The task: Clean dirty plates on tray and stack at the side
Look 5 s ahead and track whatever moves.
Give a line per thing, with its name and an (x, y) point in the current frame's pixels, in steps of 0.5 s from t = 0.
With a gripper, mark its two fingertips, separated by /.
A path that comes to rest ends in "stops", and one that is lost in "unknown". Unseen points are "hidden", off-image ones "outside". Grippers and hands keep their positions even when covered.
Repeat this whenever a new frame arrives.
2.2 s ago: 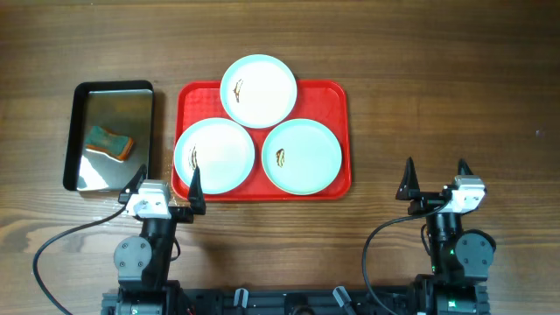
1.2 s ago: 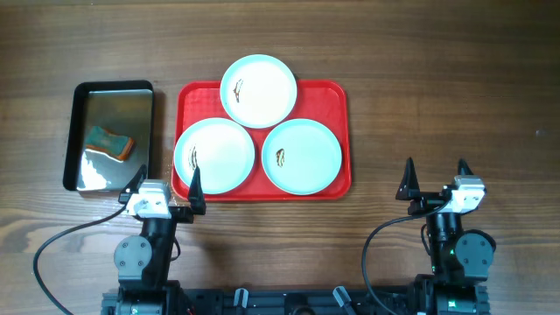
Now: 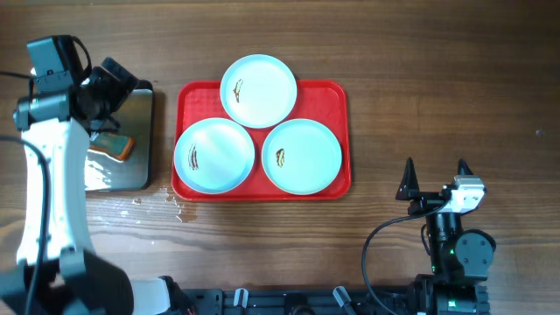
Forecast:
green and orange sponge: (109, 144) (109, 144) (112, 145) (114, 146) (114, 146) (116, 145) (119, 145) (120, 145) (121, 144) (118, 134) (113, 116)
robot's left gripper: (100, 114)/(127, 77) (118, 149)/(130, 122) (119, 151)/(121, 146) (102, 151)/(116, 115) (111, 143)/(112, 141) (100, 135)/(101, 133) (114, 162)/(129, 132) (118, 154)/(127, 135) (111, 158)/(128, 124) (108, 135)/(108, 135) (106, 123)/(106, 123)

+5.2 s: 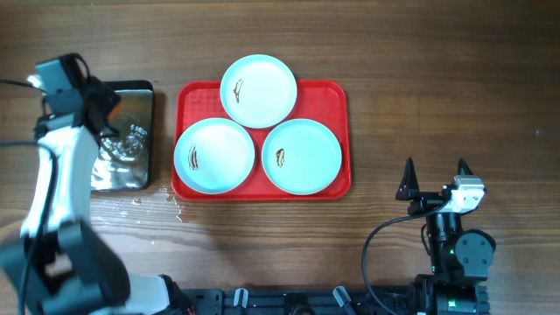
green and orange sponge: (110, 108) (164, 131) (213, 138) (234, 146) stops
robot's left gripper: (95, 99)/(96, 98) (102, 114)/(102, 114) (196, 114)/(196, 114) (202, 135)/(239, 120) (188, 125)/(227, 110) (187, 125)/(226, 110) (163, 146)/(194, 117) (142, 161)/(171, 129) (141, 162)/(171, 130) (184, 156)/(212, 138) (221, 155)/(243, 146)
robot's right gripper: (410, 159)/(459, 159) (410, 159)/(459, 159) (410, 159)/(459, 159) (410, 159)/(459, 159) (410, 158)/(457, 159) (450, 149)/(455, 135) (303, 53)/(322, 57) (243, 129)/(257, 126) (250, 134)/(257, 133) stops

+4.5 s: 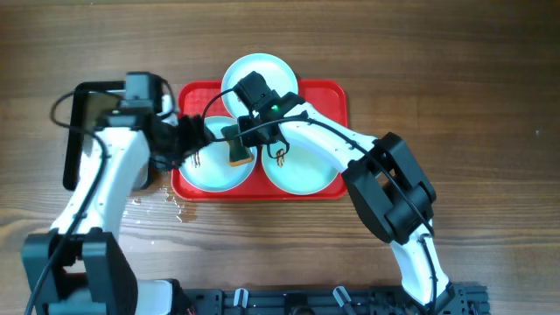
green and orange sponge: (237, 145) (238, 146) (221, 153) (210, 158) (219, 150) (224, 150) (191, 159) (210, 146) (195, 152) (218, 149) (196, 156)
robot's left gripper: (184, 156)/(212, 138) (221, 155)/(243, 146) (216, 158)/(216, 158) (193, 157)/(223, 143) (218, 153)/(218, 153) (220, 148)/(220, 148) (183, 158)/(183, 158) (220, 135)/(220, 135) (181, 148)/(181, 148) (220, 143)/(220, 143) (183, 156)/(183, 156)

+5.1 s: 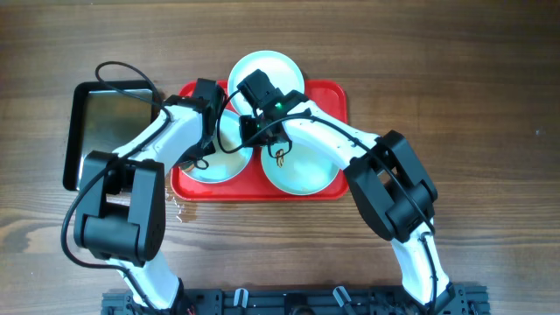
green and orange sponge: (189, 158) (168, 136) (153, 128) (142, 130) (134, 132) (139, 131) (141, 132) (141, 132) (143, 130) (172, 122) (193, 132)
light blue plate: (214, 146) (214, 145) (220, 133) (230, 113) (235, 99) (227, 104) (222, 108) (356, 69) (410, 105) stops
robot's left gripper: (179, 156)/(179, 156) (182, 123)/(182, 123) (107, 124)/(107, 123) (107, 132)/(107, 132) (129, 125)/(129, 125) (131, 125)/(131, 125) (132, 127)/(132, 126) (133, 126)/(133, 126) (134, 125)/(134, 125) (163, 119)/(163, 119) (189, 125)/(189, 125)
robot's right gripper: (252, 138)/(252, 138) (252, 137)/(253, 137) (254, 138)/(254, 138) (270, 101)/(271, 101) (266, 79)/(266, 78) (241, 80)/(242, 79) (243, 91)/(243, 90) (420, 64)/(421, 65) (446, 108)/(458, 118) (302, 73)/(336, 73) (296, 88)/(310, 90)

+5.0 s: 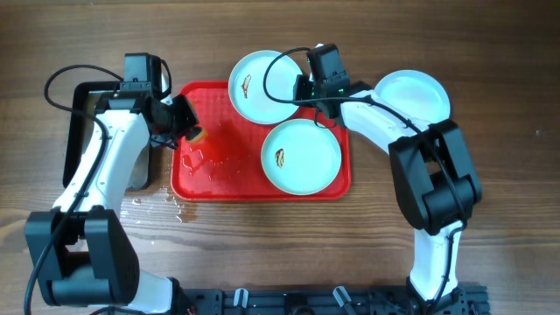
green and orange sponge: (193, 132) (193, 133) (188, 134) (205, 148) (219, 151) (191, 157) (205, 140) (190, 152) (193, 138) (201, 139) (204, 139)
light blue plate: (266, 87) (249, 88) (222, 119) (216, 141) (217, 142) (215, 143) (216, 143) (214, 143) (239, 116) (290, 91) (307, 83)
robot's left gripper: (189, 125)/(189, 125) (189, 128)/(189, 128) (165, 120)/(165, 119) (208, 139)/(208, 139) (215, 148)/(215, 148) (182, 154)/(182, 154) (213, 138)/(213, 138) (174, 151)/(174, 150) (192, 135)/(192, 135) stops
robot's right gripper: (296, 88)/(310, 90) (291, 96)/(292, 96) (253, 123)/(253, 123) (253, 133)/(253, 133) (253, 134)/(254, 134) (252, 135)/(253, 135) (254, 133)/(255, 133) (251, 134)/(251, 134) (281, 63)/(281, 63) (303, 48)/(305, 47) (358, 46)/(382, 49)

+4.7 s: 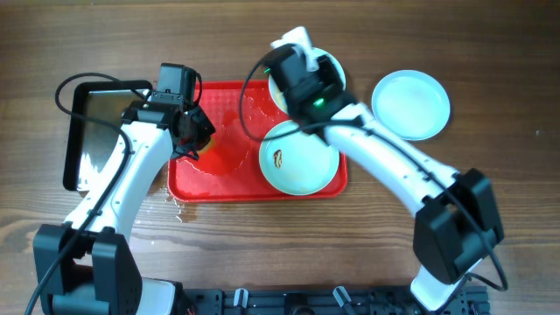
green and orange sponge: (204, 139) (204, 139) (204, 139) (204, 139) (204, 139) (204, 139) (204, 139) (204, 139) (205, 138) (206, 136) (215, 135)
light blue plate: (410, 105) (410, 105) (410, 105) (410, 105) (410, 105) (410, 105) (410, 105) (408, 109) (404, 114) stops
light blue plate: (307, 83) (307, 83) (305, 83) (302, 75) (309, 62) (337, 54) (403, 76) (417, 94) (408, 107) (402, 116) (402, 116)
pale green plate: (298, 157) (298, 157) (298, 157) (298, 157) (298, 157) (298, 157) (298, 157) (298, 157) (298, 157) (288, 150) (259, 133)
robot's left gripper: (195, 134)/(195, 134) (195, 133)/(195, 133) (196, 131)/(196, 130) (196, 130)/(196, 130) (196, 130)/(196, 130) (195, 131)/(196, 131) (195, 133)/(195, 133) (196, 130)/(196, 130) (196, 130)/(196, 130) (196, 129)/(196, 129) (205, 125)/(205, 125)
robot's right gripper: (315, 70)/(334, 62) (340, 59)/(358, 60) (337, 80)/(344, 80) (325, 59)/(326, 59) (323, 40)/(323, 40) (331, 35)/(331, 35) (464, 88)/(464, 89) (418, 109)/(432, 121) (323, 141)/(351, 147) (330, 157)/(336, 158) (294, 133)/(294, 133)

